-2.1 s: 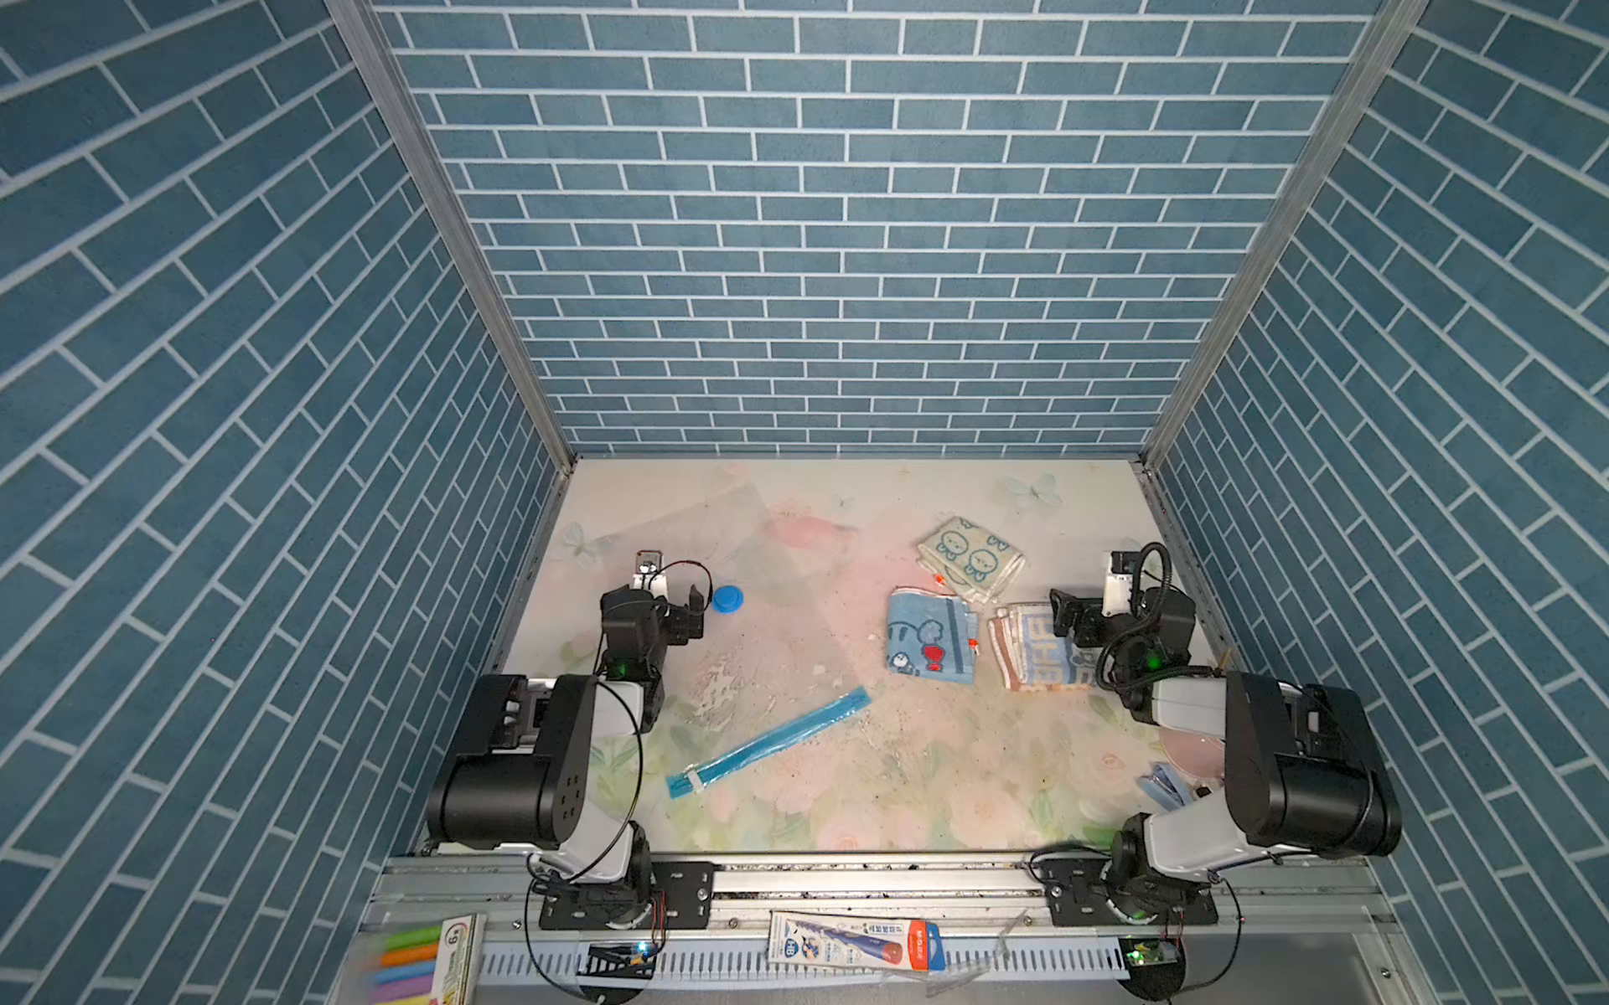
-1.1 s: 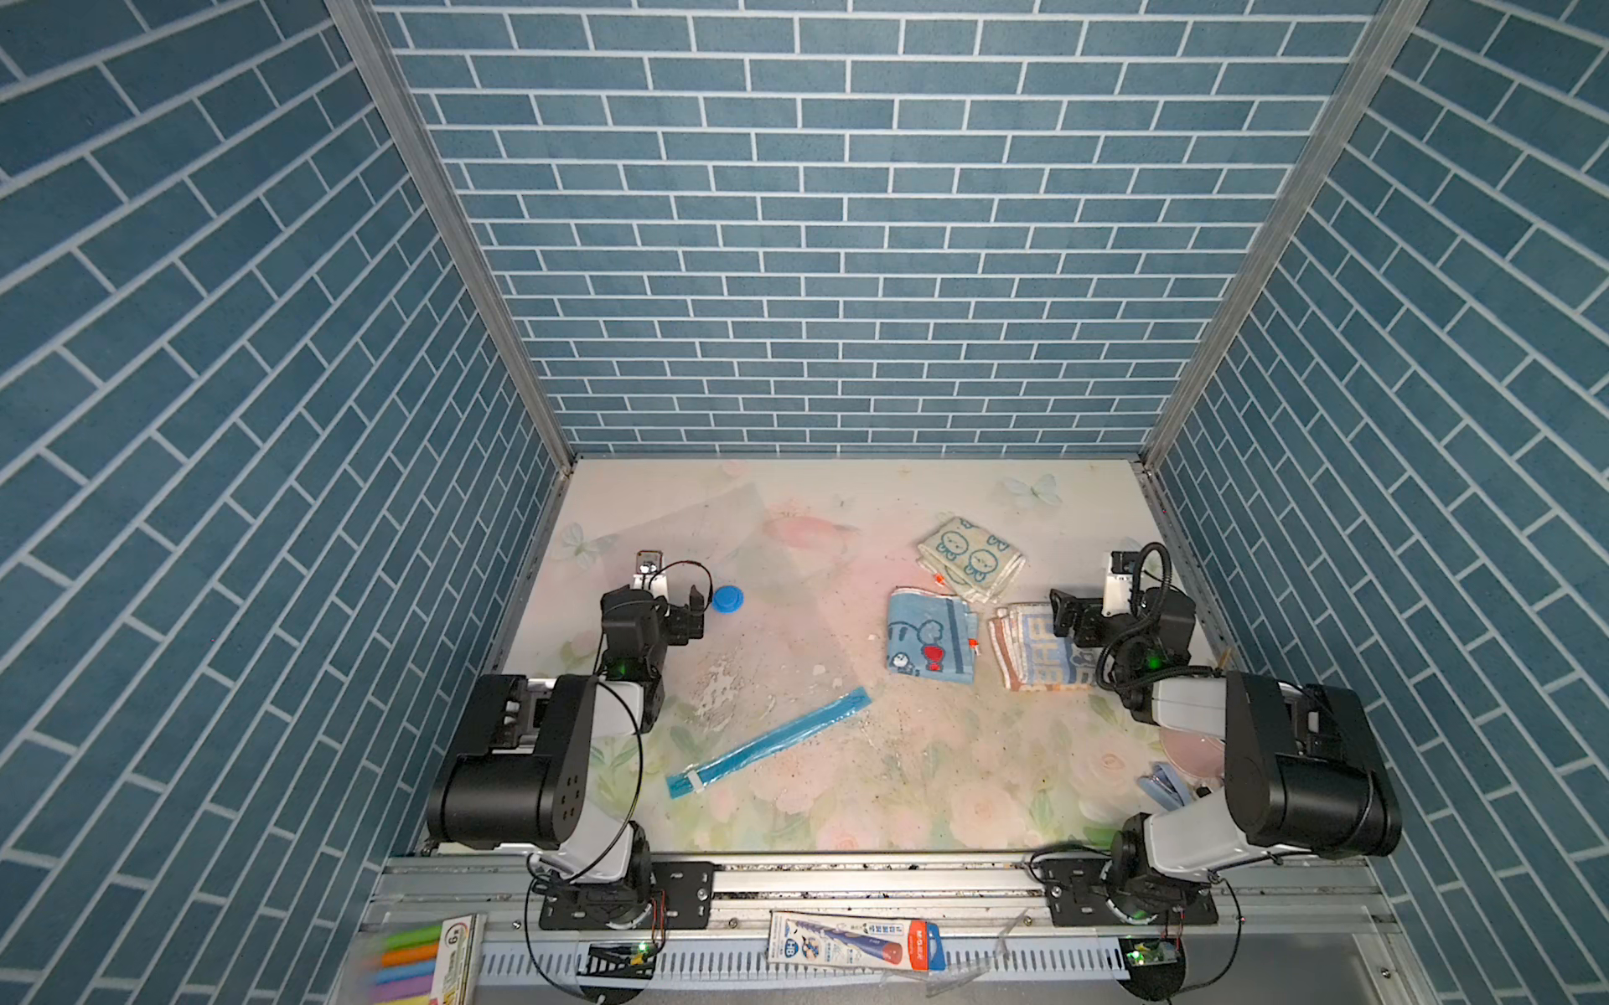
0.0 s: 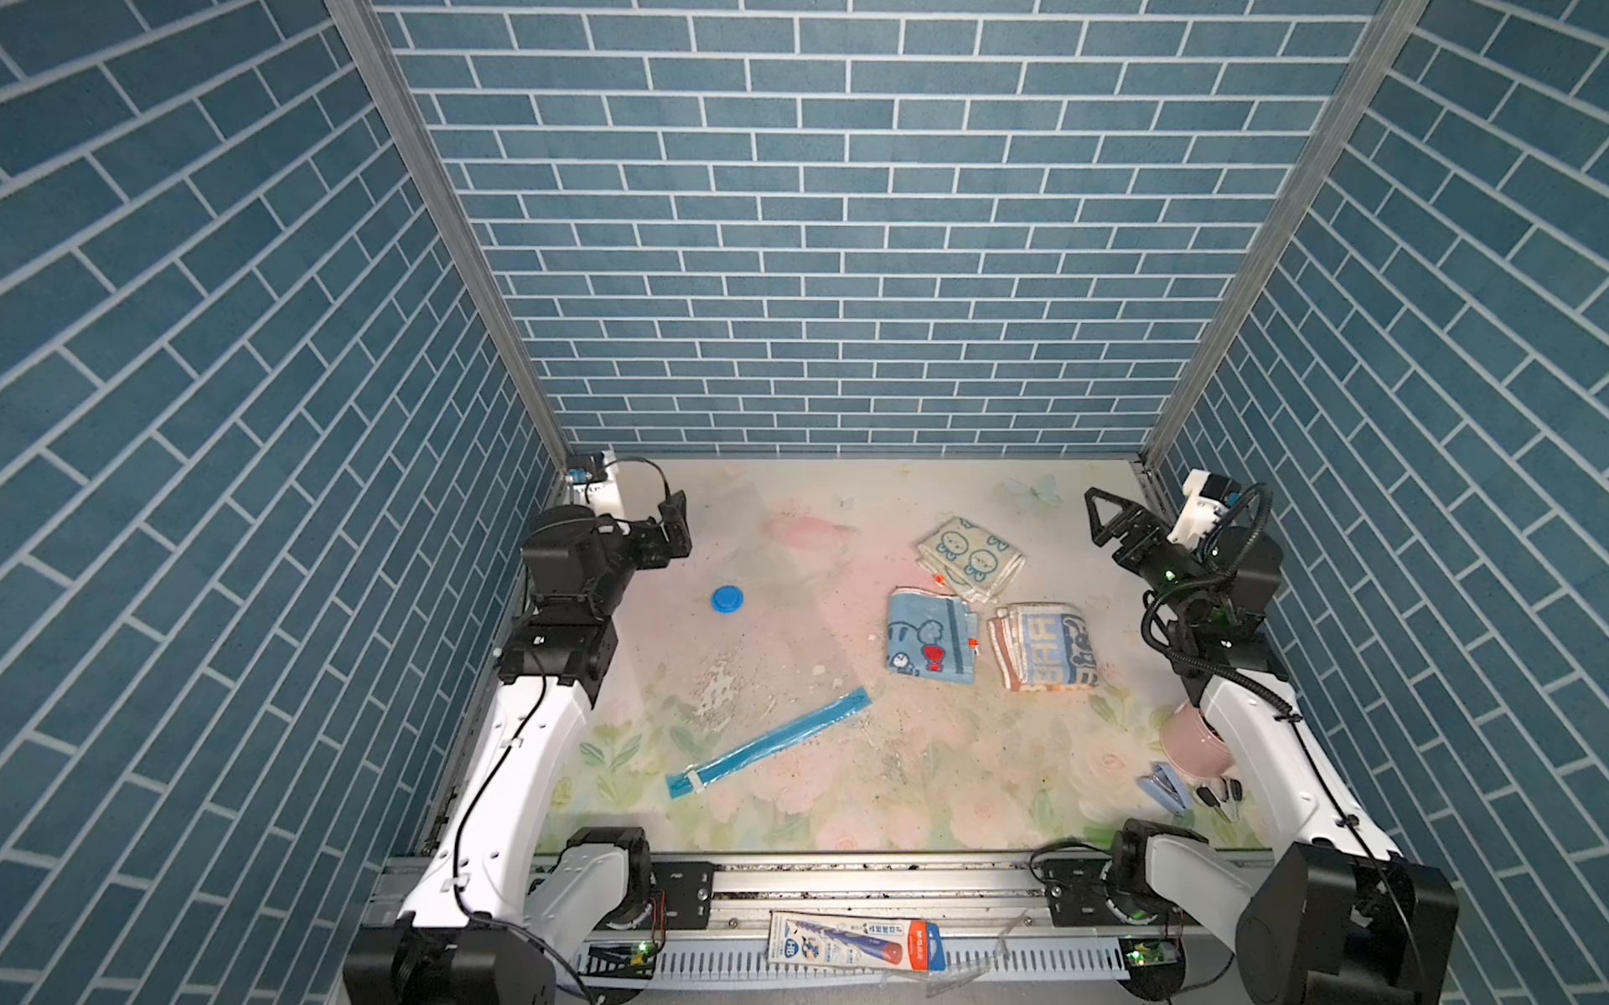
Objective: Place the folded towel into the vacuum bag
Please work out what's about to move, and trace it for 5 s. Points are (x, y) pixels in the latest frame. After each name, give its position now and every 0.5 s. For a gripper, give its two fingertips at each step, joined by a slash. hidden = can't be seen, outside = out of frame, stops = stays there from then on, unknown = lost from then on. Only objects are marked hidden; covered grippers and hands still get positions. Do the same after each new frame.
clear vacuum bag with blue zipper: (724, 626) (724, 626) (724, 626) (724, 624) (721, 615) (721, 611) (721, 610) (719, 606) (716, 596) stops
robot's left gripper: (614, 501)/(684, 495) (779, 608)/(802, 675) (808, 697)/(801, 764) (805, 688)/(802, 748) (804, 690)/(805, 711) (802, 655)/(812, 700) (788, 668)/(796, 721) (790, 668)/(797, 715) (796, 683)/(796, 684) (808, 622)/(808, 623) (823, 606)/(823, 607)
robot's right gripper: (1092, 491)/(1126, 513) (1088, 528)/(1119, 559) (1087, 546)/(1123, 580) (1095, 546)/(1132, 582) (1100, 547)/(1138, 582) (1097, 549)/(1137, 581) (1095, 558)/(1134, 591) (1100, 557)/(1142, 590) (1105, 559)/(1148, 592) (1060, 569)/(1093, 595) (920, 584)/(949, 594)

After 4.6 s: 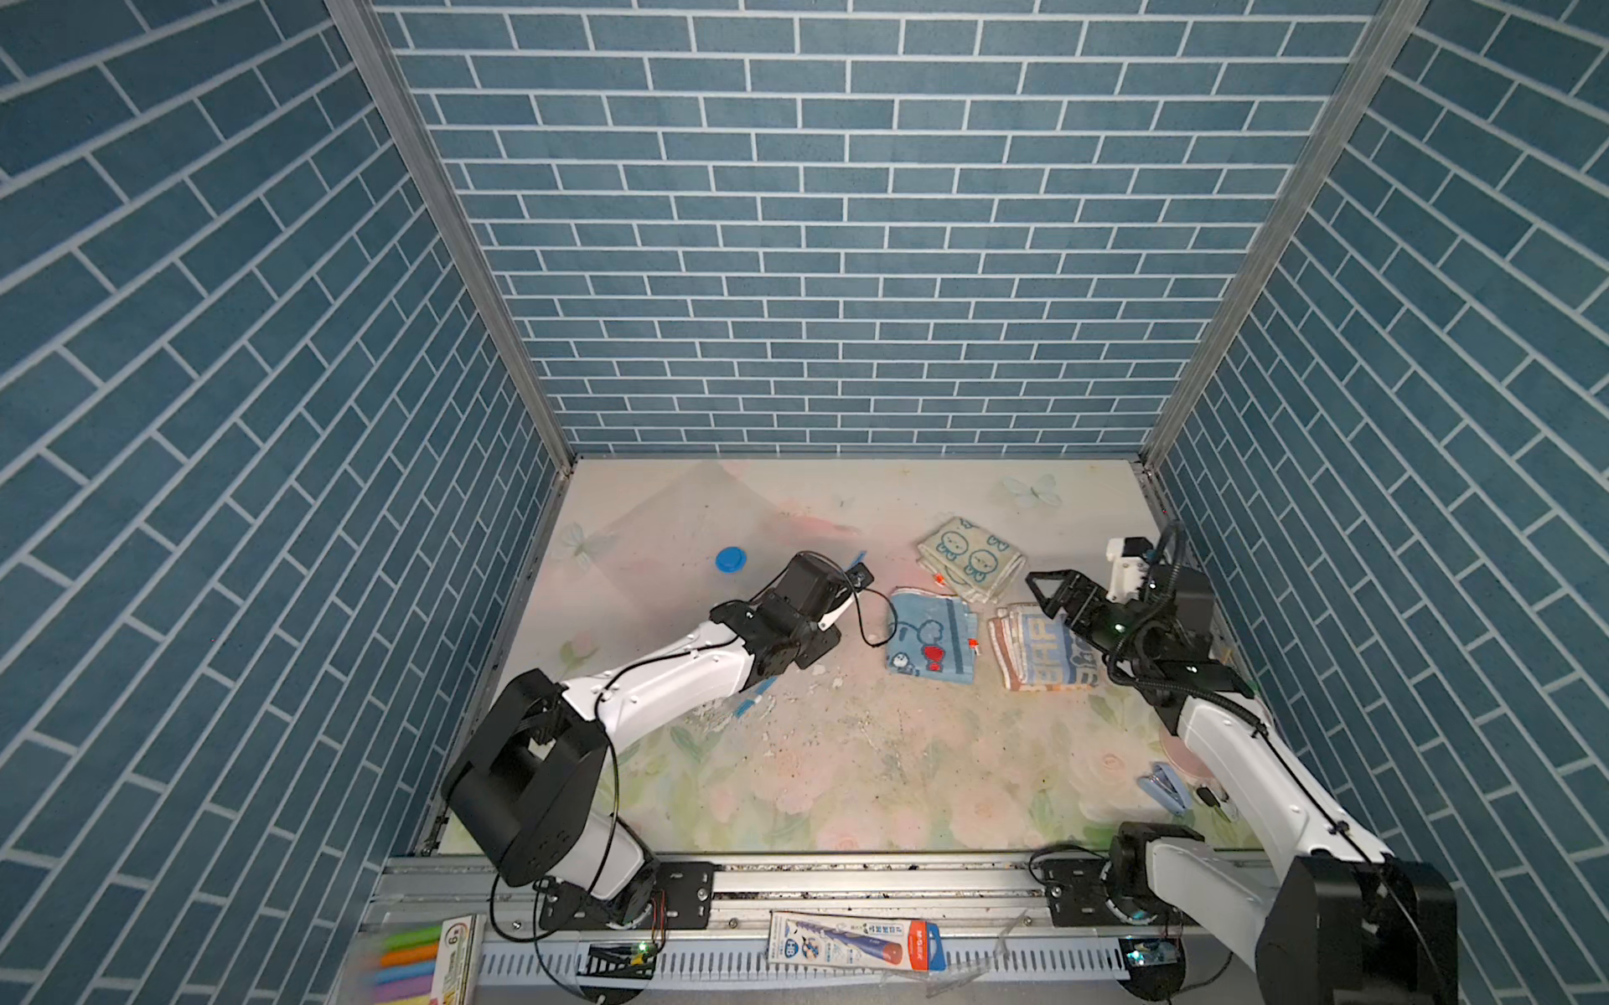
robot's left gripper: (814, 613)/(815, 614) (825, 608)/(825, 608) (831, 595)/(832, 596) (834, 595)/(835, 596) (828, 592)/(829, 593) (790, 568)/(836, 586) (764, 637)/(815, 650) (776, 630)/(823, 634) (777, 638)/(812, 639) (784, 643)/(817, 646) (780, 639)/(803, 641)
robot's right gripper: (1029, 577)/(1062, 600) (898, 586)/(927, 594) (849, 589)/(878, 592) (843, 584)/(868, 586) (851, 583)/(860, 584) (848, 566)/(848, 566) (826, 557)/(827, 558) (814, 566)/(815, 566) stops

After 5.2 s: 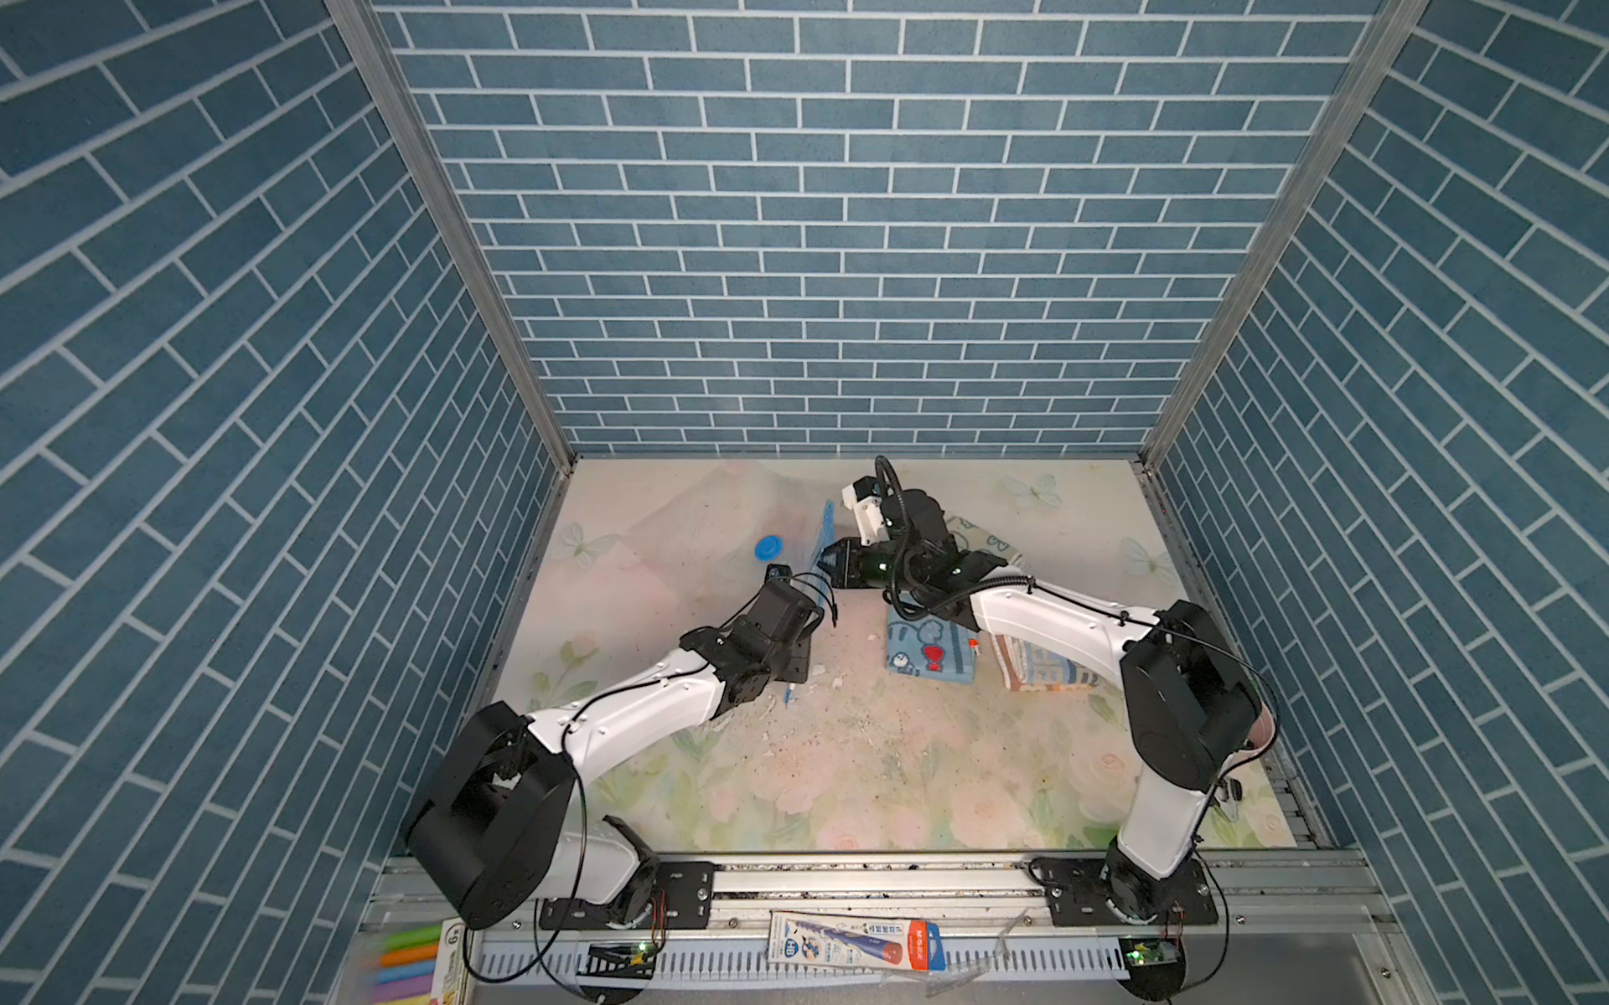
clear vacuum bag with blue zipper: (721, 573) (721, 571) (721, 568) (720, 564) (727, 563) (755, 561) (766, 560) (767, 564) stops
robot's left gripper: (776, 643)/(798, 646) (778, 643)/(788, 644) (774, 628)/(775, 628) (772, 603)/(773, 603) (764, 609)/(765, 610) (764, 619)/(765, 619) (750, 615)/(751, 615) (759, 620)/(760, 620) (761, 635)/(761, 635) (771, 633)/(772, 634) (750, 641)/(751, 642)
robot's right gripper: (813, 559)/(814, 559) (813, 558)/(814, 558) (813, 552)/(814, 552) (820, 565)/(820, 565) (822, 570)/(835, 572) (840, 569)/(863, 572) (915, 562)/(940, 565) (945, 620)/(979, 628) (940, 648)/(969, 654) (940, 623)/(970, 629) (942, 616)/(965, 621)

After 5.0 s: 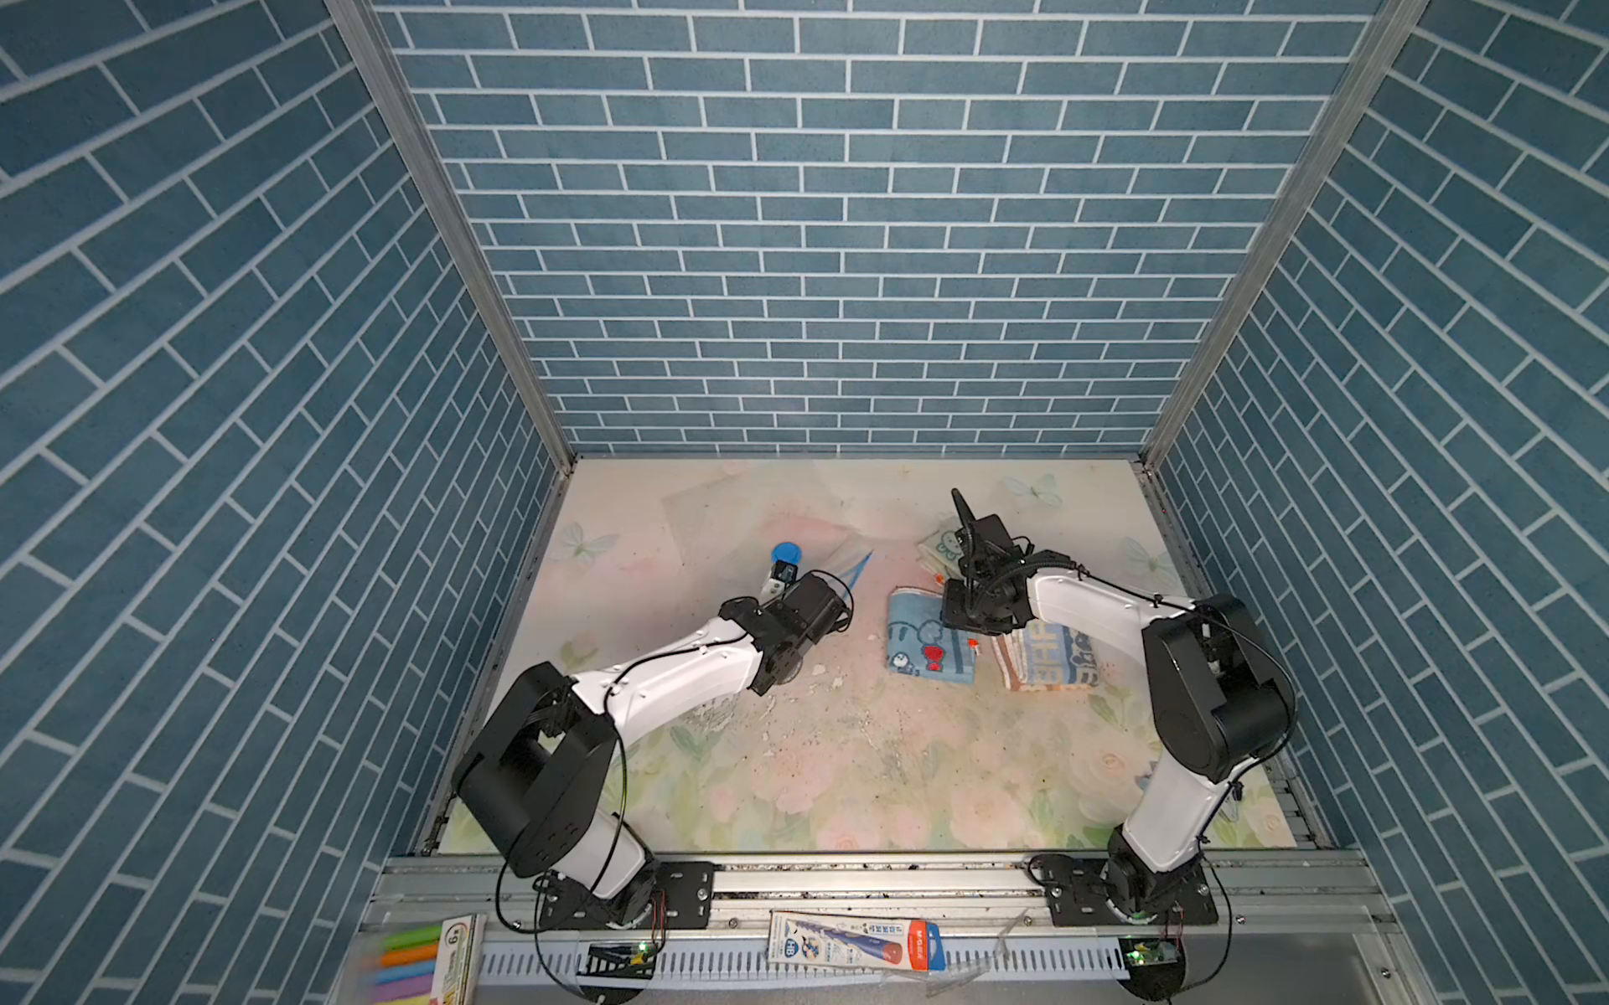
blue folded towel with red motif: (930, 636) (930, 636) (930, 636) (932, 637) (934, 638) (935, 638) (926, 638) (911, 638) (898, 638) (908, 658) (908, 658)
robot's left gripper: (750, 641)/(751, 642) (761, 648)/(762, 649) (769, 645)/(770, 645) (772, 644)/(773, 644) (772, 644)/(773, 644) (772, 643)/(772, 643) (772, 643)/(773, 643) (772, 645)/(772, 646) (768, 643)/(768, 643) (774, 645)/(775, 646) (796, 636)/(796, 637)
robot's right gripper: (942, 616)/(965, 621) (952, 626)/(959, 627) (960, 625)/(960, 625) (969, 637)/(970, 637) (977, 639)/(983, 640) (955, 635)/(989, 643) (950, 642)/(981, 652) (946, 645)/(973, 653) (914, 647)/(920, 648) (922, 665)/(946, 672) (919, 635)/(943, 645)

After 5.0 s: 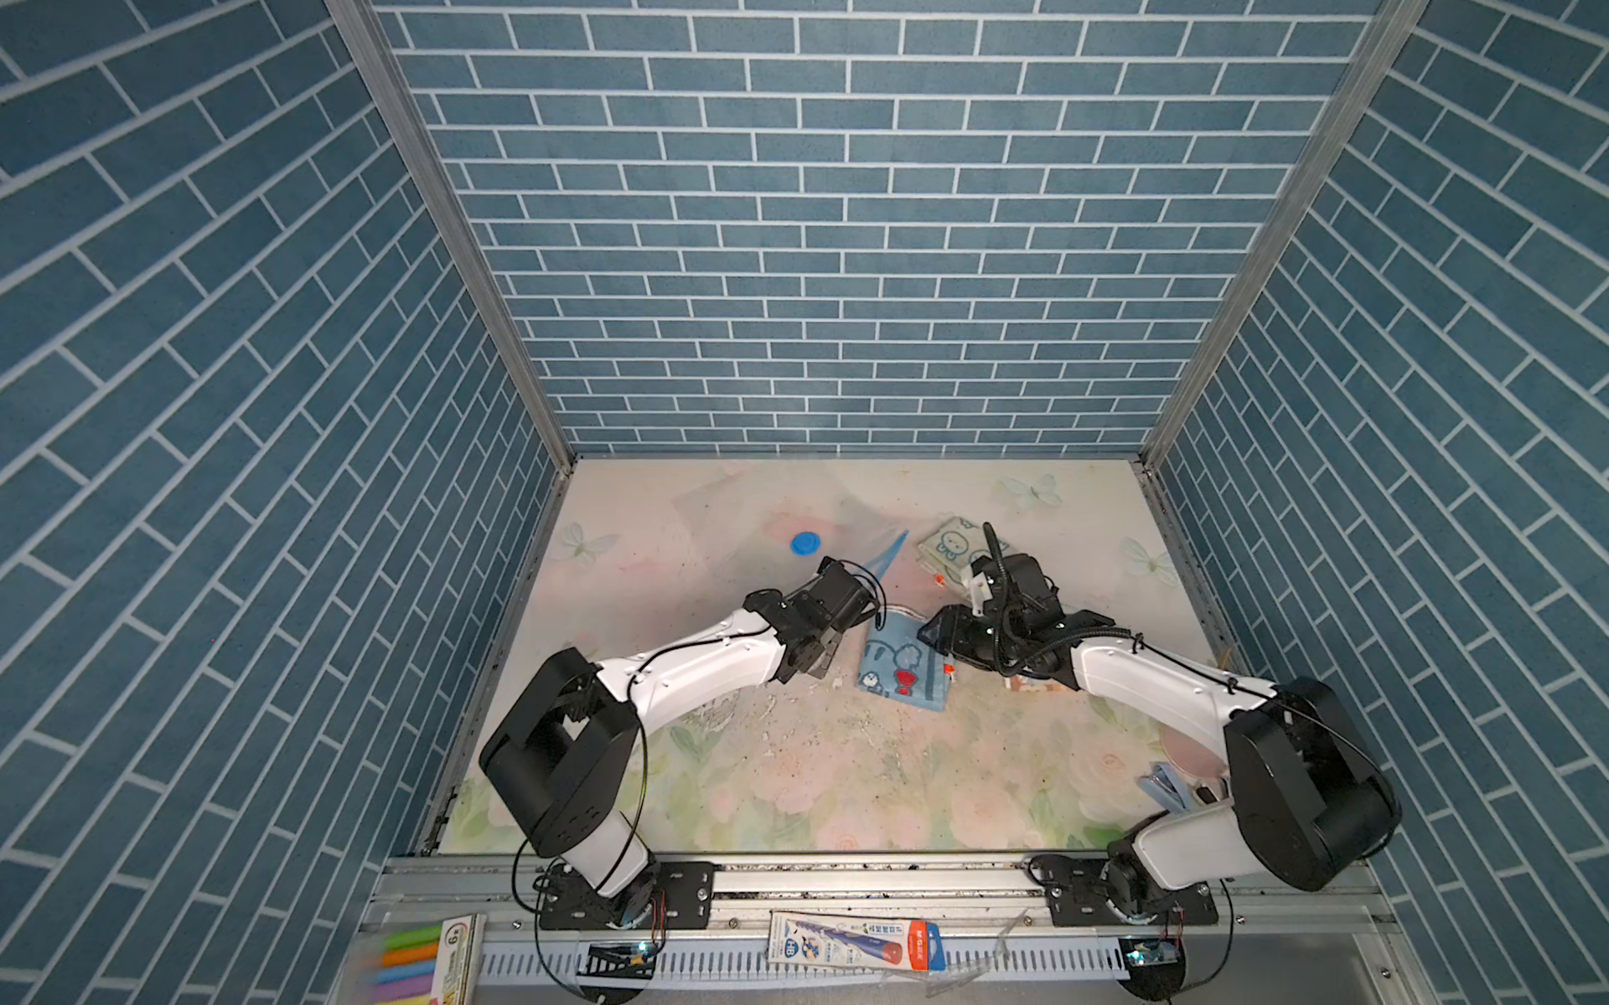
robot's right gripper: (919, 635)/(943, 645) (887, 582)/(907, 591) (866, 576)/(888, 584) (868, 572)/(891, 578) (873, 572)/(891, 577) (873, 568)/(873, 568) (857, 568)/(858, 568) (860, 566)/(861, 566) (863, 565)/(863, 565) (855, 556)/(870, 561) (869, 573)/(893, 579)

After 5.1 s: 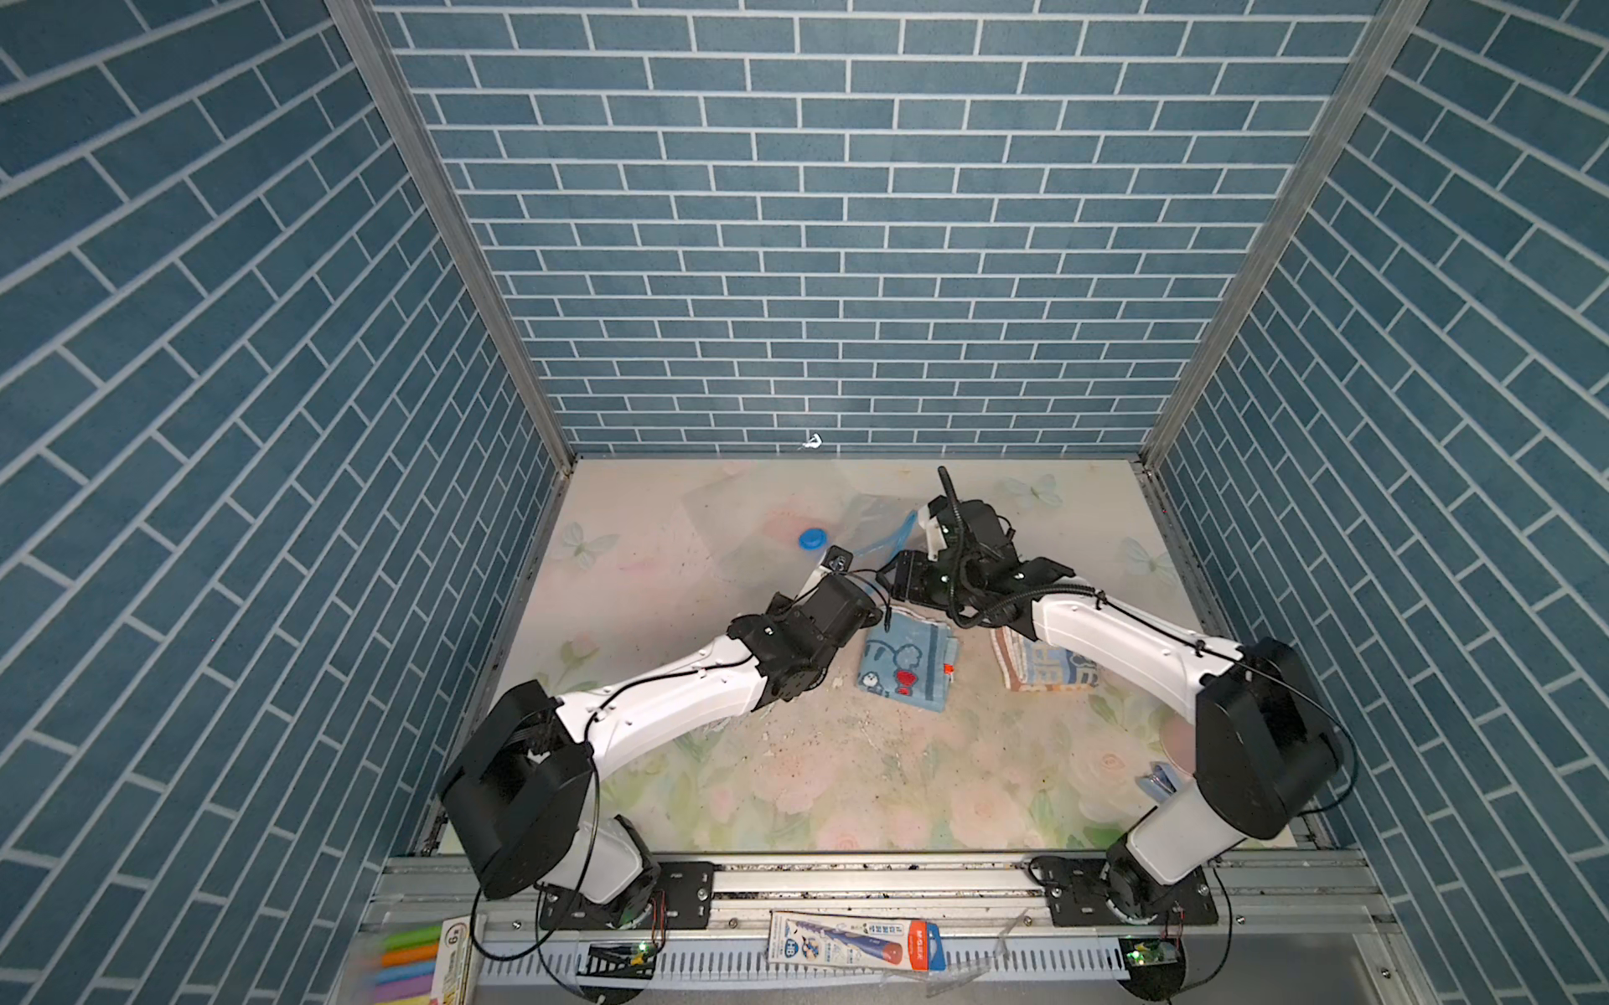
clear vacuum bag with blue zipper: (789, 560) (779, 569) (761, 578) (755, 592) (754, 582) (759, 570) stops
blue folded towel with red motif: (908, 658) (908, 658) (908, 658) (908, 658) (908, 658) (908, 658) (908, 658) (906, 657) (915, 645) (944, 605) (931, 603)
robot's left gripper: (802, 608)/(803, 608) (809, 611)/(810, 612) (750, 629)/(751, 629) (746, 650)/(747, 650) (779, 639)/(780, 639) (799, 627)/(800, 628) (803, 630)/(804, 631) (803, 630)/(804, 631) (801, 635)/(802, 635) (802, 629)/(803, 630) (817, 622)/(818, 622)
robot's right gripper: (877, 576)/(902, 582) (940, 625)/(973, 633) (914, 586)/(945, 594) (890, 591)/(919, 598) (932, 611)/(962, 622) (931, 669)/(968, 677) (919, 674)/(955, 683) (915, 668)/(934, 674) (925, 655)/(930, 657) (950, 609)/(954, 611) (945, 609)/(949, 611)

